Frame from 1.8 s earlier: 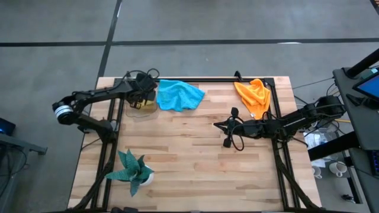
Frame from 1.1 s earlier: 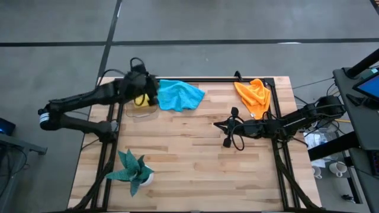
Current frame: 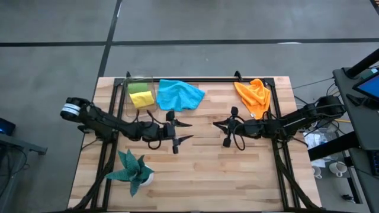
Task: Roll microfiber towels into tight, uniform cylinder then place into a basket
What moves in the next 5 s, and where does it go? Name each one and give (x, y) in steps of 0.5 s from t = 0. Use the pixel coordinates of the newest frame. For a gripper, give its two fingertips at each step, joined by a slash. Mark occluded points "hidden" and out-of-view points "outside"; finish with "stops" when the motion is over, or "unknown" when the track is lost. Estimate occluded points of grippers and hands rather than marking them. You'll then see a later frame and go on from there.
robot's left gripper: (192, 126)/(194, 135) (190, 125)/(191, 134) (190, 125)/(191, 134) (187, 122)/(188, 131) stops
robot's right gripper: (213, 123)/(213, 123) (213, 123)/(213, 123) (213, 123)/(213, 123) (213, 123)/(213, 123) (213, 123)/(213, 123) (211, 118)/(211, 117) (217, 109)/(217, 108) (253, 120)/(258, 115) (254, 120)/(260, 116) (253, 123)/(259, 119) (254, 122)/(258, 119)

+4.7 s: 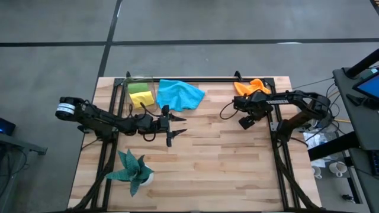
orange microfiber towel: (254, 97) (254, 97) (254, 97) (254, 97) (253, 97) (248, 100) (234, 110) (220, 120) (210, 123) (205, 121) (206, 122)
robot's left gripper: (187, 120)/(187, 129) (187, 121)/(187, 129) (186, 121)/(187, 129) (186, 121)/(187, 129) (186, 121)/(187, 129) (182, 120)/(183, 128) (183, 121)/(184, 129) (183, 122)/(184, 130) (189, 124)/(189, 132) (187, 119)/(188, 127) (196, 120)/(197, 128)
robot's right gripper: (253, 123)/(259, 119) (254, 121)/(257, 119) (256, 119)/(257, 118) (255, 123)/(259, 120) (255, 123)/(256, 123) (245, 121)/(245, 121) (230, 108)/(230, 108) (217, 107)/(217, 107) (206, 102)/(206, 102) (217, 117)/(217, 117) (215, 123)/(215, 123)

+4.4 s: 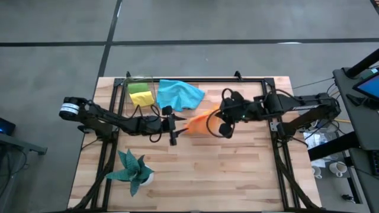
orange microfiber towel: (205, 121) (206, 122) (207, 122) (206, 124) (206, 126) (206, 129) stops
robot's left gripper: (187, 120)/(188, 128) (194, 119)/(196, 127) (201, 121)/(203, 129) (195, 117)/(197, 123) (189, 114)/(189, 114) (190, 132)/(190, 132) (197, 137)/(197, 137) (194, 129)/(195, 134) (193, 132)/(195, 135) (194, 135)/(196, 138) (194, 144)/(195, 147)
robot's right gripper: (216, 114)/(216, 114) (215, 123)/(215, 123) (214, 123)/(214, 123) (212, 118)/(212, 118) (220, 129)/(220, 129) (225, 143)/(225, 143) (226, 147)/(226, 147) (223, 147)/(223, 147) (221, 144)/(221, 144) stops

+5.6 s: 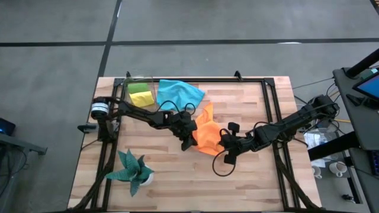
orange microfiber towel: (207, 132) (202, 127) (206, 116) (217, 98) (242, 101) (227, 112) (223, 114) stops
robot's left gripper: (197, 145)/(197, 145) (191, 123)/(191, 123) (178, 98)/(178, 98) (172, 70)/(172, 70) (183, 81)/(183, 81) (199, 112)/(199, 112) (198, 123)/(198, 127) (199, 111)/(203, 121) (202, 111)/(206, 122) (204, 111)/(209, 121) (198, 106)/(205, 115)
robot's right gripper: (219, 143)/(219, 143) (220, 125)/(220, 125) (232, 106)/(232, 106) (248, 82)/(248, 82) (250, 83)/(250, 83) (236, 90)/(236, 90) (233, 91)/(233, 91) stops

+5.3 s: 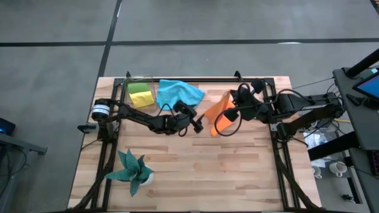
orange microfiber towel: (221, 114) (222, 114) (222, 115) (222, 107) (222, 89) (222, 78) (217, 98) (213, 124) (207, 146) stops
robot's left gripper: (197, 105)/(204, 113) (199, 107)/(207, 115) (202, 107)/(207, 113) (198, 107)/(198, 107) (189, 79)/(189, 79) (196, 47)/(196, 47) (197, 89)/(197, 89) (181, 142)/(181, 142) (182, 166)/(182, 166) (183, 172)/(183, 172) (181, 174)/(181, 174)
robot's right gripper: (230, 91)/(230, 91) (226, 92)/(226, 92) (227, 93)/(227, 92) (229, 93)/(229, 93) (246, 86)/(246, 86) (267, 58)/(267, 58) (249, 96)/(249, 96) (241, 151)/(241, 151) (244, 179)/(244, 179) (231, 174)/(232, 173) (228, 193)/(228, 185)

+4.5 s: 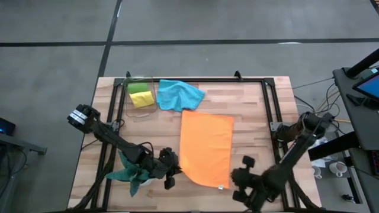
robot's left gripper: (183, 172)/(183, 172) (181, 174)/(181, 174) (180, 174)/(180, 174) (180, 174)/(180, 174) (180, 174)/(180, 174) (180, 174)/(180, 174) (179, 182)/(179, 182) (181, 179)/(181, 179) (181, 151)/(181, 151) (180, 139)/(180, 139) (180, 132)/(180, 132)
robot's right gripper: (231, 174)/(232, 173) (228, 193)/(228, 185) (229, 193)/(229, 187) (230, 191)/(229, 186) (228, 190)/(228, 185) (230, 187)/(230, 186) (232, 190)/(232, 190) (232, 181)/(232, 181) (233, 156)/(233, 156) (233, 143)/(233, 143) (232, 138)/(232, 138)

